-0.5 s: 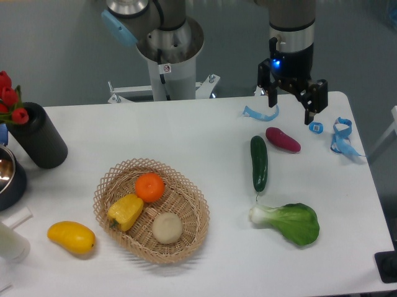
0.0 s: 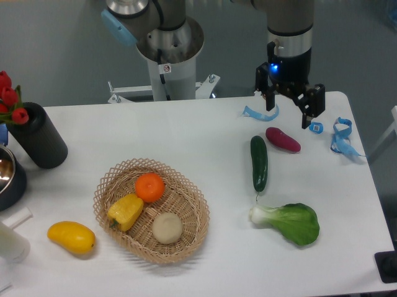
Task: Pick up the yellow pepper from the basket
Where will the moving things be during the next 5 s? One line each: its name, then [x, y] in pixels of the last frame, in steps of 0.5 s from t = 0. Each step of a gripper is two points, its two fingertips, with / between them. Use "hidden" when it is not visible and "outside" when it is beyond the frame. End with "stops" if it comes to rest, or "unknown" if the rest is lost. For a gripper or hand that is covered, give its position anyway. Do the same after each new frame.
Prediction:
yellow bell pepper: [125, 212] [125, 212] [125, 212] [125, 212] [125, 212] [125, 212] [125, 212] [125, 212] [123, 211] [135, 212] [178, 204]
gripper: [305, 125]/[272, 109] [294, 144]/[257, 131] [259, 191]/[221, 180] [217, 201]/[181, 188] [169, 202]/[139, 184] [144, 209]/[118, 189] [141, 215]/[116, 195] [136, 215]/[112, 194] [131, 215]/[119, 205] [137, 214]/[128, 207] [190, 199]/[181, 196]

